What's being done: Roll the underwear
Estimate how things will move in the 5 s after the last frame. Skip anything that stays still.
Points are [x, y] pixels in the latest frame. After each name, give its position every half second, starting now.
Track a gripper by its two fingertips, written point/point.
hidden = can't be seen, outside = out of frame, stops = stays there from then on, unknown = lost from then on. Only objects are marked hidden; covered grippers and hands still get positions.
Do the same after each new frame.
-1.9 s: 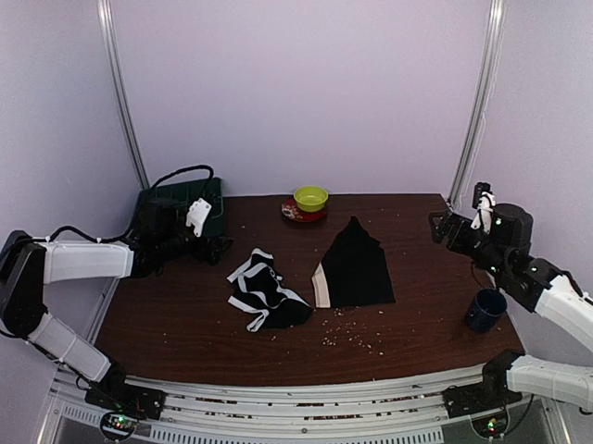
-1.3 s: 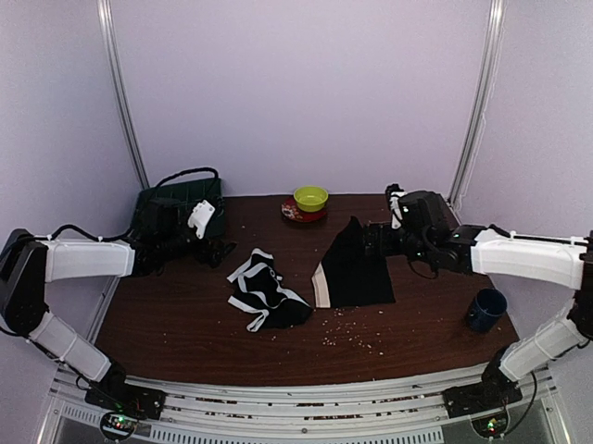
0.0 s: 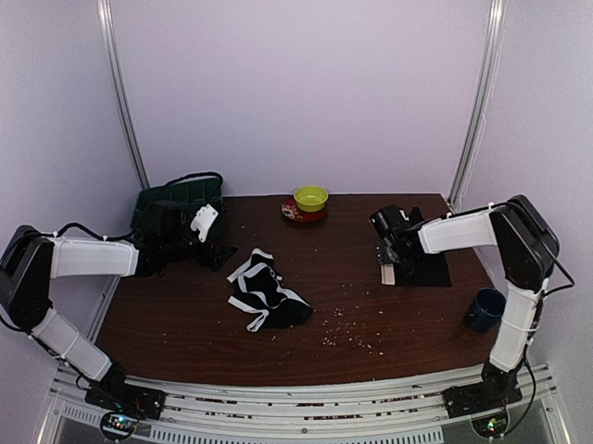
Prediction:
left gripper: [237, 249]/[230, 246] [237, 264]/[230, 259] [231, 279]/[228, 272] [233, 284]/[232, 275] [237, 290]/[237, 282] [238, 286]/[238, 283] [241, 264]/[241, 262] [253, 263]/[253, 260] [259, 262]/[259, 260] stops
right gripper: [387, 265]/[390, 260] [339, 232]/[344, 254] [329, 268]/[338, 291] [330, 263]/[340, 288] [331, 263]/[340, 289] [331, 264]/[340, 291] [329, 269]/[340, 296] [304, 286]/[316, 304] [273, 298]/[288, 317] [274, 288]/[289, 311] [300, 269]/[311, 295]

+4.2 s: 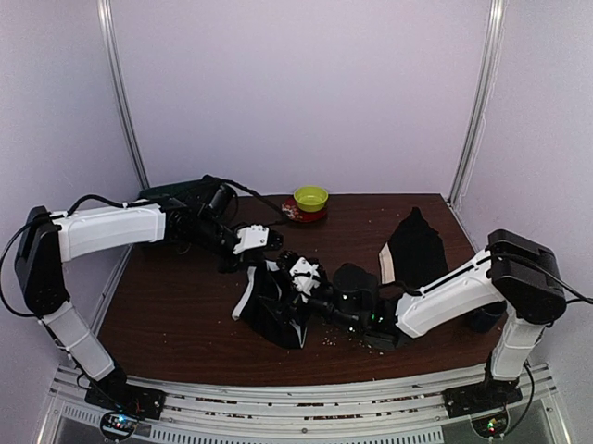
black underwear with white trim: [271, 305] [275, 298] [279, 291] [283, 284] [283, 284] [283, 284] [284, 279] [293, 280] [302, 285] stops
left gripper: [259, 264]/[259, 261] [261, 264]/[260, 259] [262, 264]/[261, 258] [264, 265]/[261, 256] [258, 253]/[249, 241] [251, 256]/[240, 246] [250, 253]/[239, 244] [247, 253]/[236, 246] [247, 259]/[234, 254] [263, 282]/[251, 274] [279, 297]/[271, 289]
right gripper: [260, 298]/[277, 319] [286, 279]/[299, 303] [312, 261]/[321, 287] [338, 242]/[343, 271] [325, 241]/[328, 259] [312, 261]/[316, 271] [313, 248]/[315, 253] [311, 243]/[312, 247] [307, 248]/[309, 251] [309, 244]/[311, 248] [315, 243]/[316, 248]

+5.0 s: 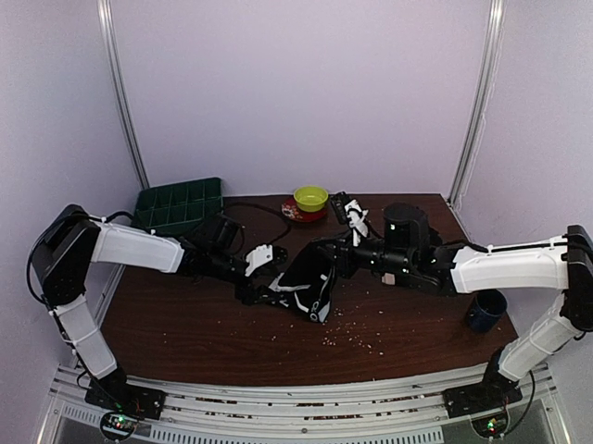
black underwear with white trim: [305, 282] [305, 283] [306, 284] [305, 284] [290, 290] [286, 292] [313, 273] [318, 272] [324, 267] [317, 253] [292, 249]
left gripper: [281, 298]/[272, 290] [278, 275]/[273, 270] [276, 253]/[273, 249] [260, 233]/[259, 230] [243, 224]/[242, 220] [265, 221]/[264, 218] [276, 223]/[275, 220] [284, 231]/[284, 228] [287, 226]/[286, 223] [268, 197]/[267, 193] [248, 184]/[247, 180]
right gripper: [316, 243]/[317, 248] [317, 239]/[318, 243] [318, 234]/[319, 238] [315, 229]/[318, 234] [307, 230]/[312, 235] [306, 230]/[309, 234] [316, 218]/[317, 222] [325, 216]/[326, 219] [337, 208]/[338, 212] [343, 193]/[344, 198] [331, 191]/[334, 197]

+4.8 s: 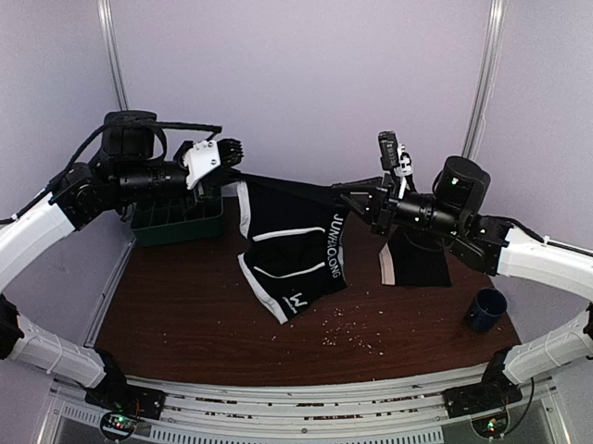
black underwear with white trim: [290, 245] [297, 257] [305, 269] [310, 278] [313, 280] [313, 290] [314, 297] stops
left gripper: [243, 178]/[242, 174] [258, 197]/[257, 194] [273, 217]/[273, 214] [284, 234]/[284, 231] [287, 245]/[287, 242] [288, 274]/[288, 272] [288, 293]/[288, 290] [291, 314]/[291, 311] [291, 328]/[294, 322] [286, 314]/[293, 304] [280, 292]/[286, 285]
right gripper: [332, 187]/[335, 193] [331, 201]/[333, 206] [330, 214]/[331, 219] [332, 225]/[333, 229] [341, 231]/[342, 235] [343, 254]/[344, 258] [348, 271]/[349, 275] [352, 281]/[354, 286] [355, 292]/[360, 298] [360, 285]/[368, 296] [350, 272]/[359, 284]

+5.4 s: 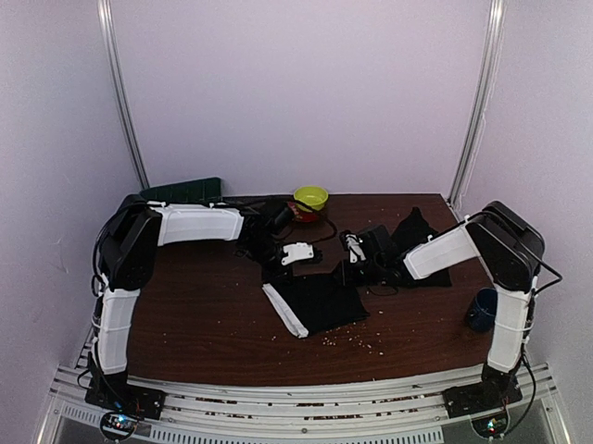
left gripper: [273, 286]/[280, 281] [270, 282]/[272, 280] [272, 267]/[284, 263] [276, 287]/[285, 282] [280, 308]/[285, 301] [284, 324]/[286, 315] [295, 335]/[297, 330] [287, 340]/[289, 336] [281, 343]/[283, 338] stops
right gripper: [332, 273]/[337, 283] [336, 270]/[340, 279] [330, 245]/[343, 258] [336, 259]/[348, 271] [343, 274]/[353, 286] [348, 283]/[356, 295] [352, 307]/[356, 316] [350, 306]/[354, 315] [351, 298]/[359, 307] stops

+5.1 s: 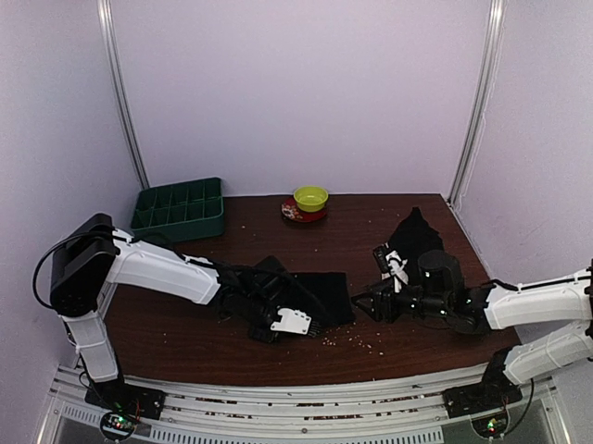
black underwear with white trim: [304, 302] [298, 304] [297, 304] [297, 303] [296, 303] [293, 302] [290, 303] [289, 305] [288, 306] [288, 308] [289, 301]
left gripper: [280, 340]/[283, 335] [262, 324]/[264, 321] [259, 316]/[261, 313] [258, 314]/[259, 311] [256, 313]/[258, 310] [252, 313]/[254, 310] [246, 316]/[248, 314] [245, 308]/[247, 305] [246, 296]/[248, 293] [247, 283]/[250, 282] [253, 274]/[257, 273]
right gripper: [350, 299]/[362, 309] [333, 324]/[341, 336] [308, 333]/[311, 346] [284, 338]/[289, 352] [279, 326]/[283, 336] [296, 321]/[300, 327] [297, 324]/[301, 329] [301, 327]/[305, 332] [305, 329]/[310, 334] [310, 331]/[314, 336] [313, 323]/[318, 327]

